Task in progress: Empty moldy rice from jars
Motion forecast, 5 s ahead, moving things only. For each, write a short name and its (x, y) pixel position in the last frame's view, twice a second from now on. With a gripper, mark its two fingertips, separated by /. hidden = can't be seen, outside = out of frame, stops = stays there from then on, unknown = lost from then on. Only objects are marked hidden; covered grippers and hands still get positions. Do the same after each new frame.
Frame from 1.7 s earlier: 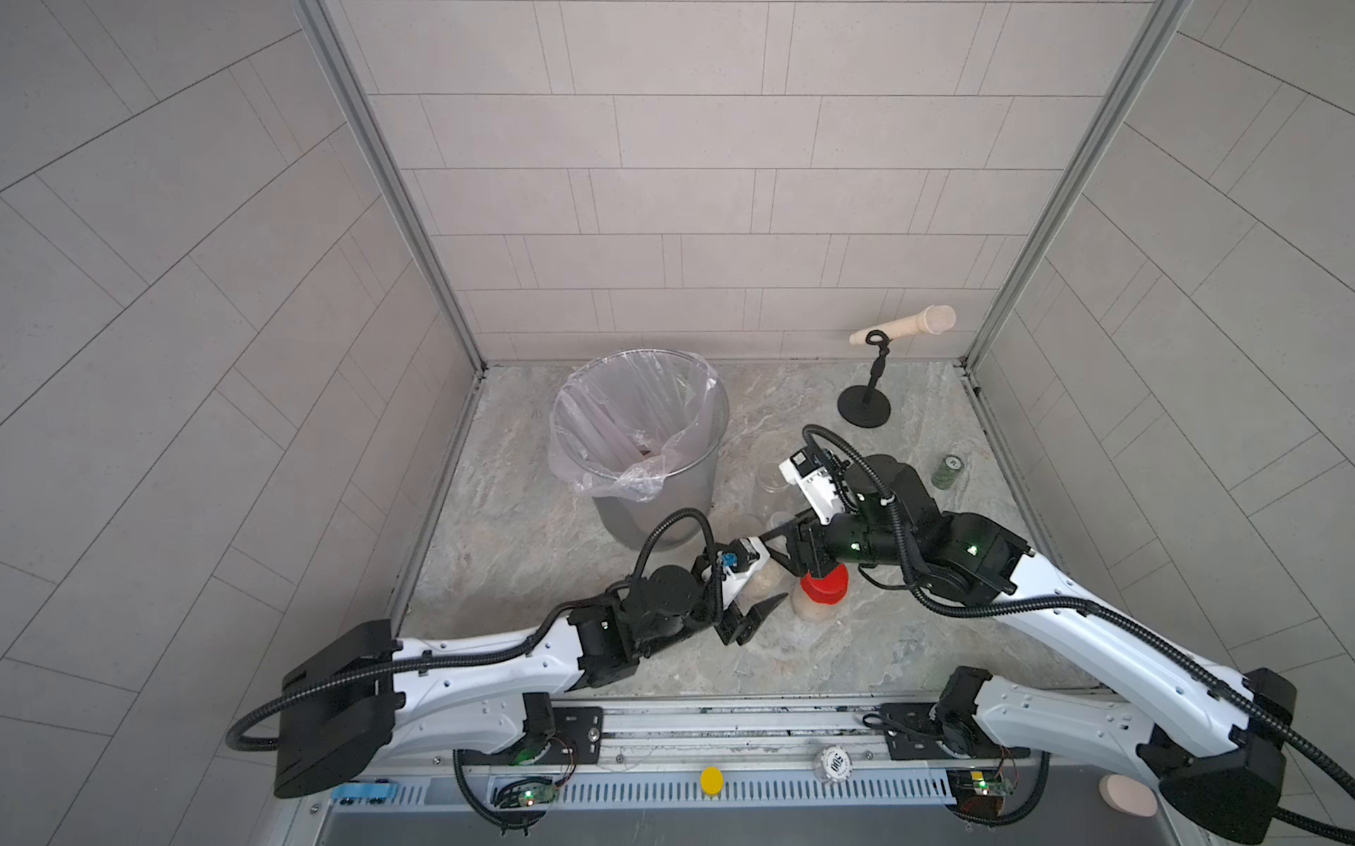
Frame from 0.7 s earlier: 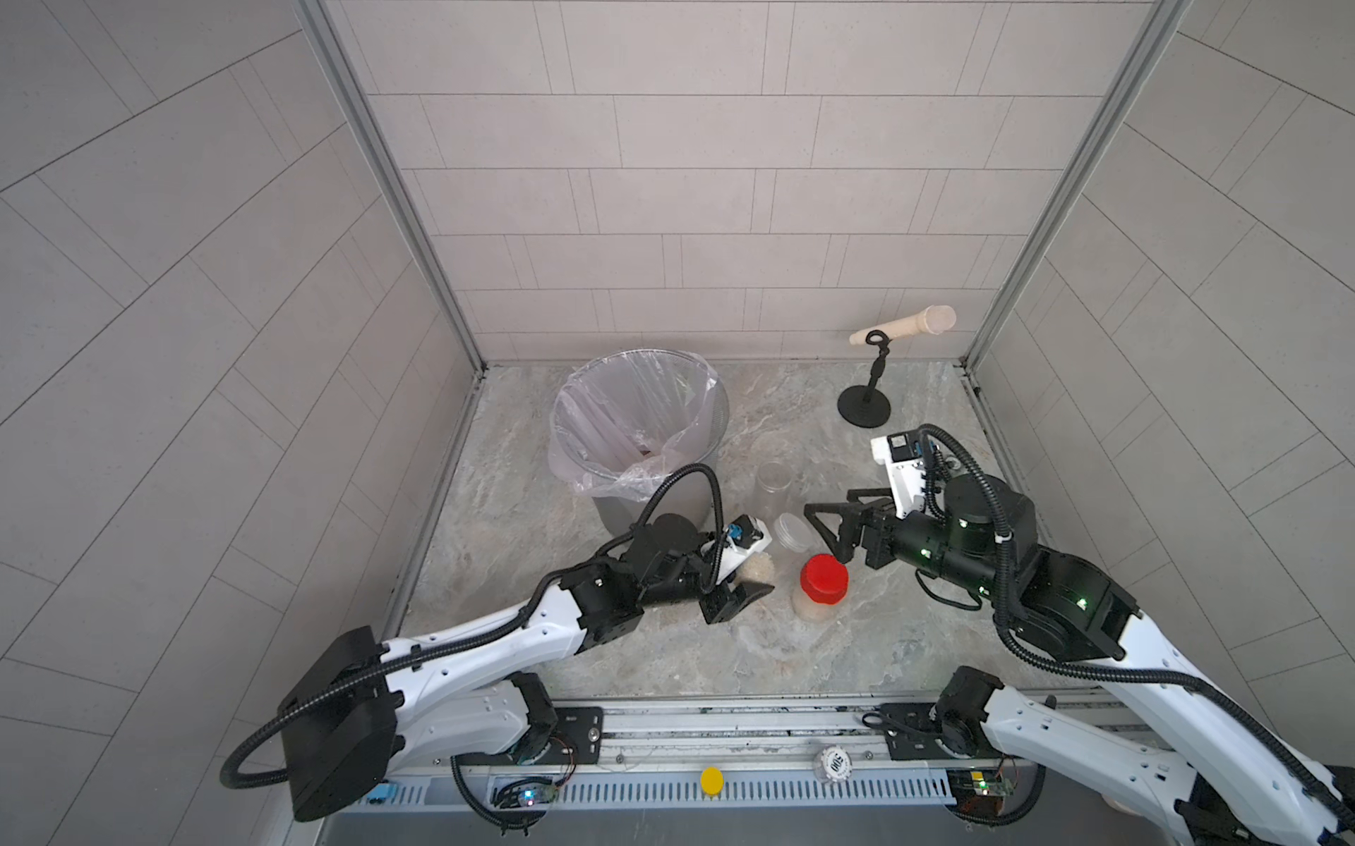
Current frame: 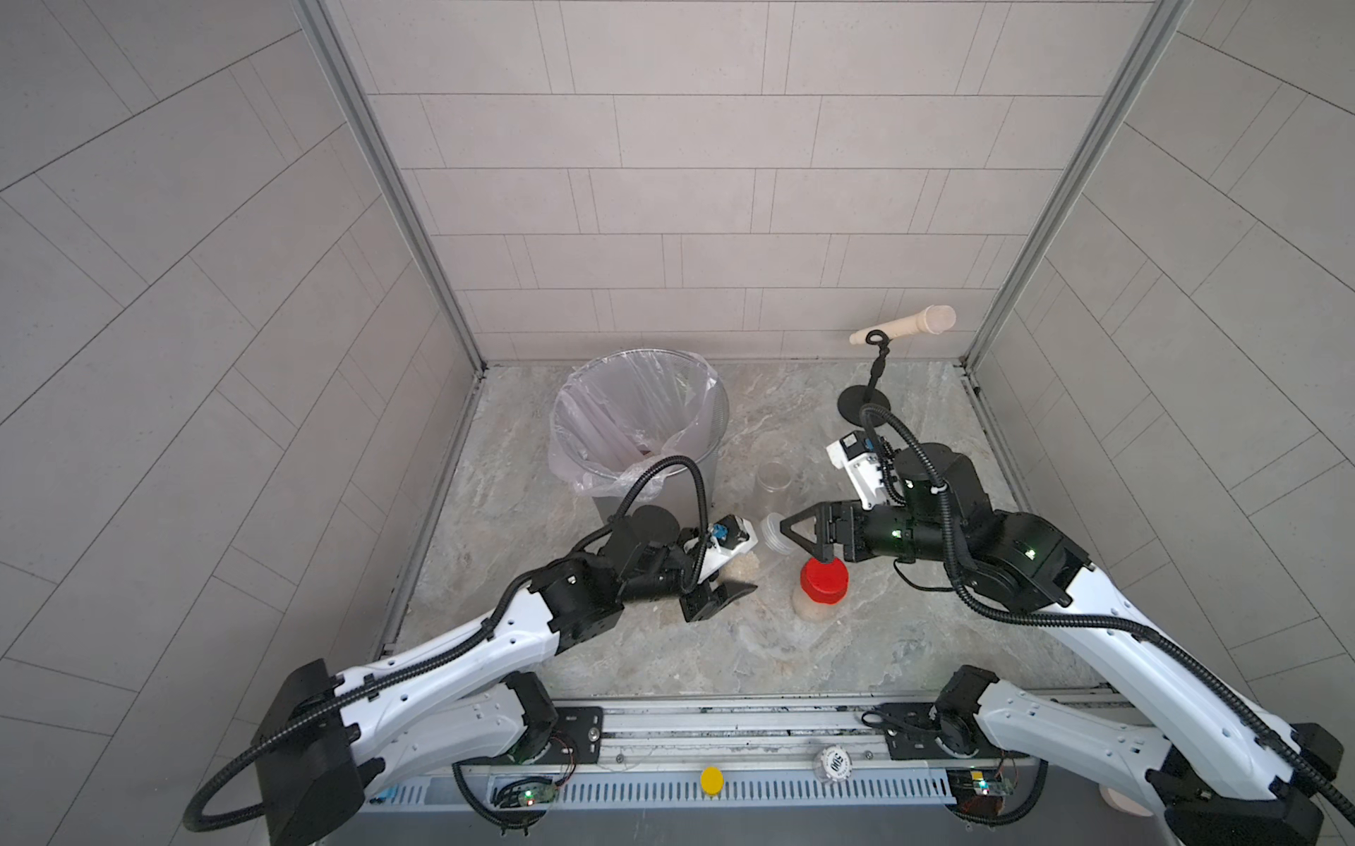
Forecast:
right gripper: (779, 529)/(783, 520) (765, 532)/(769, 526) (759, 540)/(763, 528) (761, 553)/(766, 521) (767, 559)/(776, 510) (781, 529)/(800, 489) (779, 505)/(797, 479) (750, 500)/(758, 491) (740, 514)/(749, 504) (742, 520)/(751, 509) (746, 533)/(755, 515)

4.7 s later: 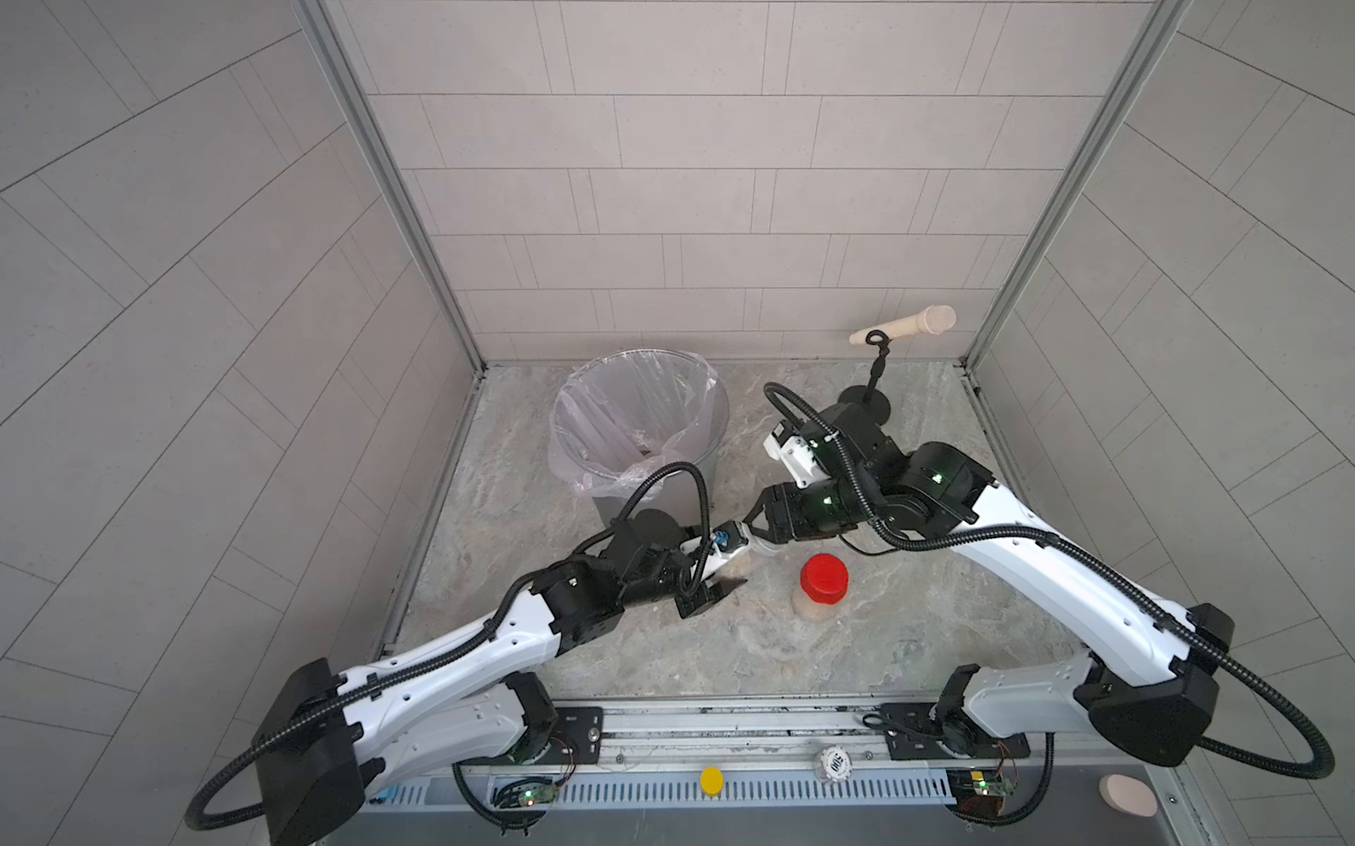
right gripper: (743, 522)/(752, 512) (748, 539)/(757, 517) (753, 557)/(761, 522) (761, 570)/(765, 523) (774, 572)/(775, 506) (794, 556)/(809, 486) (777, 489)/(785, 480) (749, 510)/(758, 501) (745, 516)/(753, 506) stops

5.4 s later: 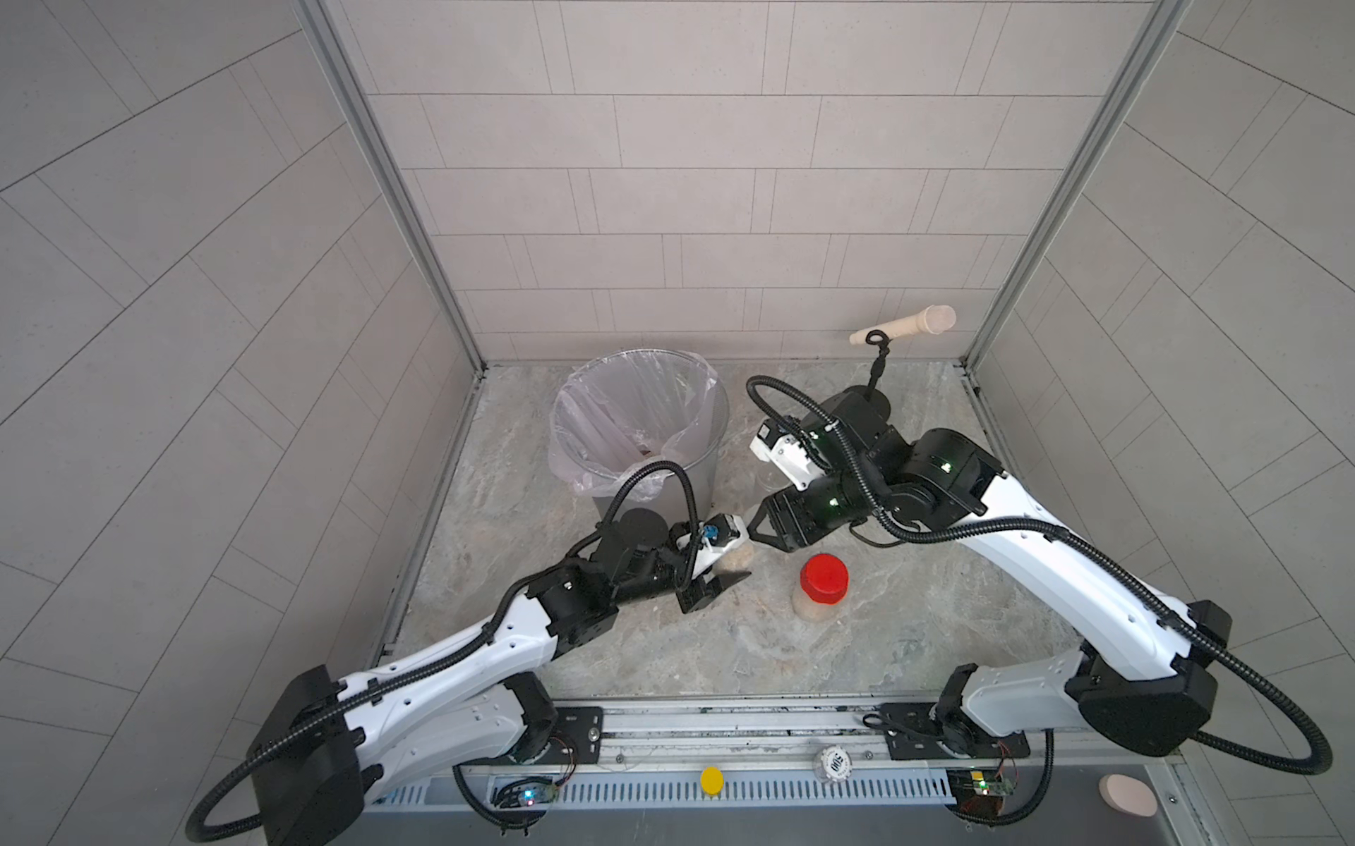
right gripper: (747, 535)/(752, 516) (754, 546)/(755, 513) (761, 557)/(758, 510) (771, 556)/(769, 502) (782, 555)/(786, 489) (768, 530)/(779, 494) (747, 514)/(755, 504) (738, 521)/(746, 510) (734, 527)/(743, 517) stops

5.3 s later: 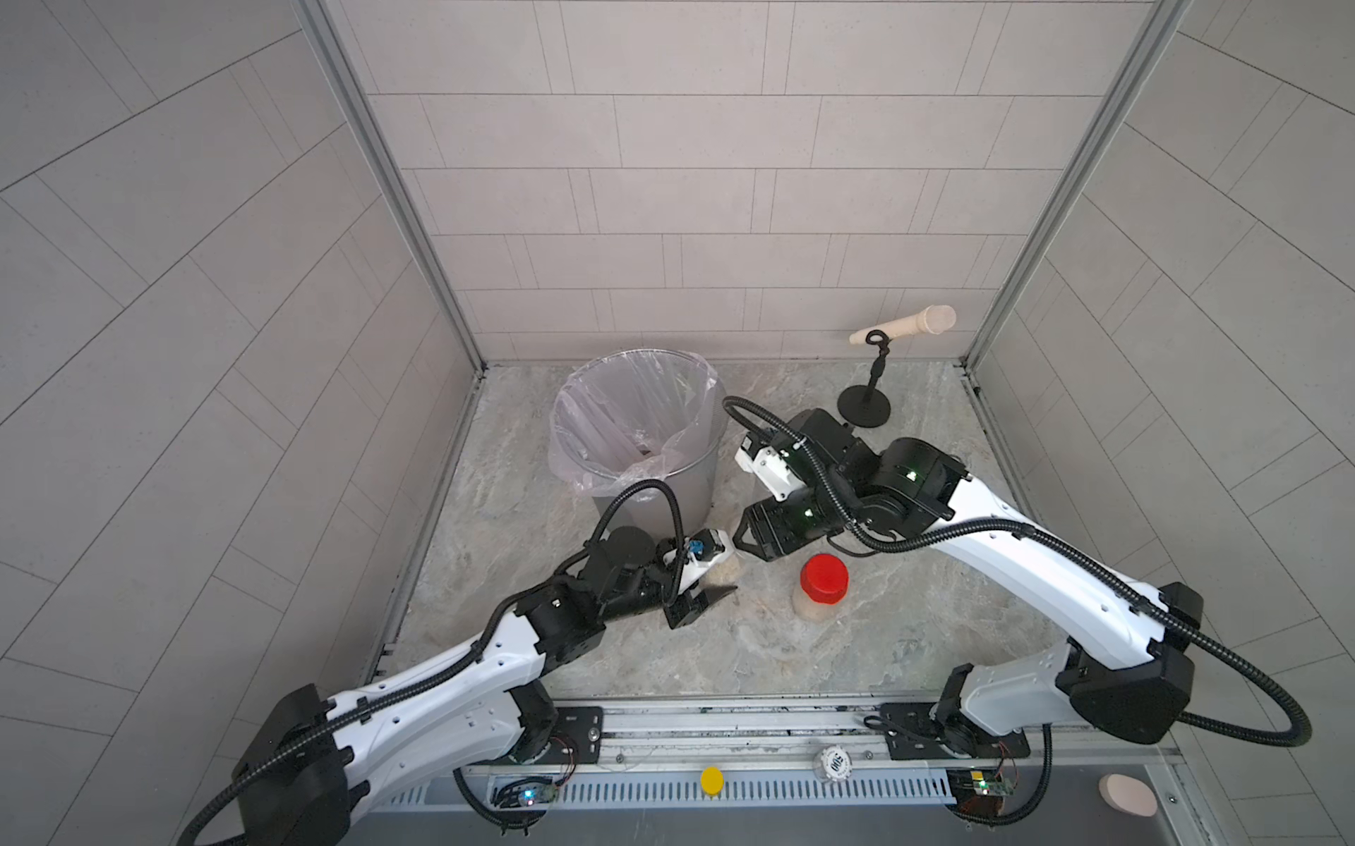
right gripper: (733, 541)/(739, 525) (745, 558)/(747, 518) (752, 556)/(752, 510) (760, 555)/(752, 513) (765, 560)/(755, 519) (767, 569)/(756, 519) (775, 572)/(766, 511) (764, 550)/(761, 518) (744, 526)/(747, 516) (734, 519)/(741, 510) (732, 526)/(740, 515)

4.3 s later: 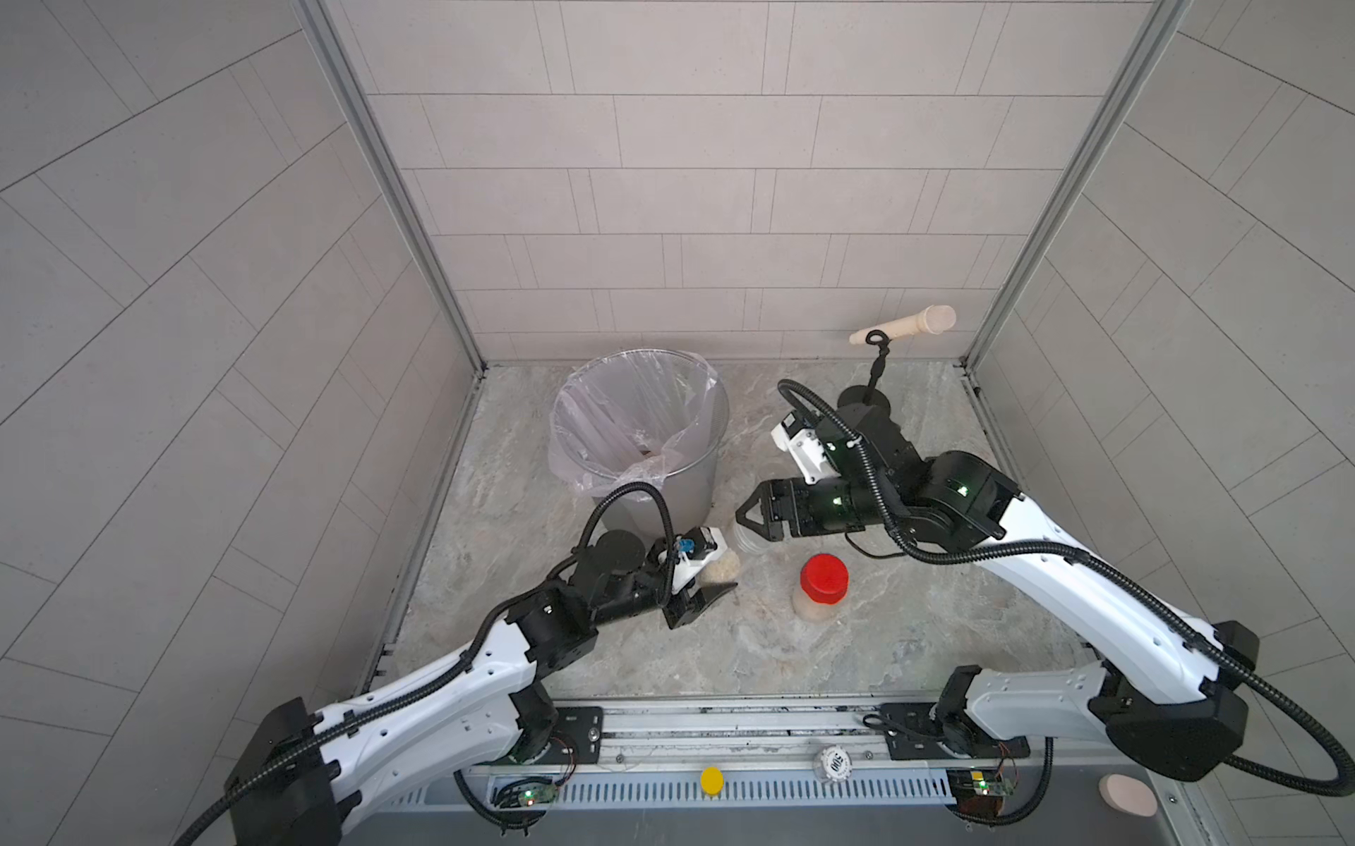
clear jar of rice: (730, 552) (731, 552) (732, 552) (733, 553) (733, 554) (734, 554) (736, 554) (733, 558) (726, 563) (704, 563) (674, 564)
translucent jar lid: (749, 531) (749, 531) (749, 531) (751, 532) (753, 532) (756, 531) (761, 533) (764, 534) (766, 535) (763, 549) (743, 558)
left gripper: (739, 584)/(705, 550) (739, 584)/(705, 550) (739, 584)/(705, 550) (739, 584)/(705, 550) (739, 584)/(705, 551) (740, 584)/(706, 552) (742, 584)/(708, 552) (739, 588)/(706, 555) (731, 594)/(699, 558) (712, 592)/(677, 559) (687, 592)/(649, 563)
right gripper: (735, 516)/(741, 508) (733, 523)/(740, 513) (731, 530)/(739, 518) (732, 536)/(739, 522) (738, 541)/(743, 521) (746, 547)/(748, 518) (755, 552)/(752, 514) (761, 556)/(755, 514) (764, 558)/(755, 516) (761, 572)/(753, 530) (742, 580)/(735, 540)

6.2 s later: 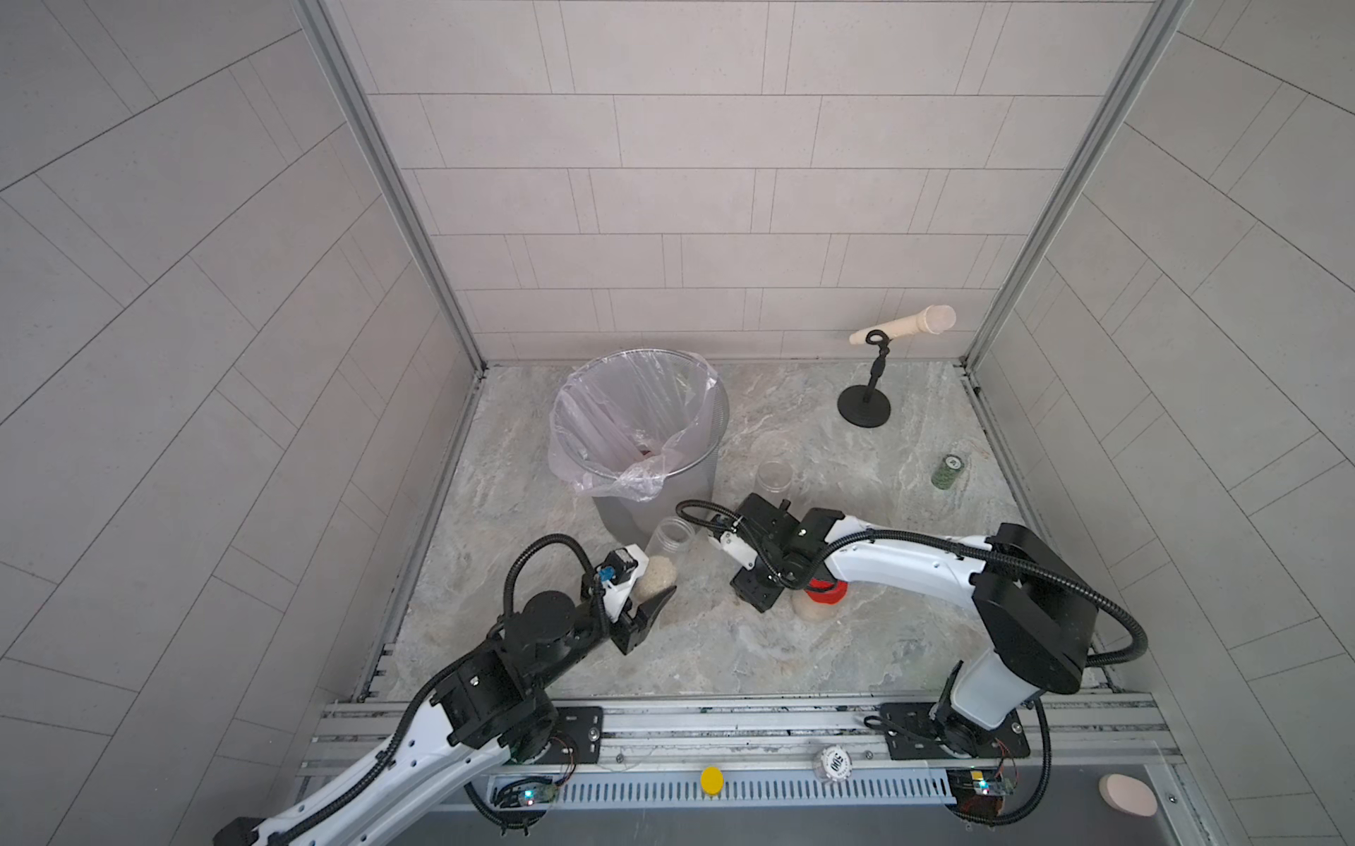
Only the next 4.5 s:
clear jar of rice: (663, 560) (663, 560) (663, 560) (669, 539) (691, 485) (687, 431) (661, 396) (645, 379) (638, 385) (608, 398)
left gripper: (677, 586)/(637, 563) (677, 586)/(637, 563) (677, 586)/(637, 563) (686, 569)/(644, 544) (705, 514)/(664, 487) (699, 460)/(662, 432) (672, 428)/(636, 400) (659, 412)/(622, 385) (657, 413)/(615, 389) (637, 417)/(591, 400)
right gripper: (758, 605)/(735, 577) (762, 609)/(730, 582) (766, 596)/(741, 569) (771, 550)/(777, 533) (768, 504)/(797, 478) (731, 463)/(769, 435) (675, 408)/(716, 387) (629, 386)/(663, 368) (619, 374)/(635, 361) (599, 372)/(614, 360)

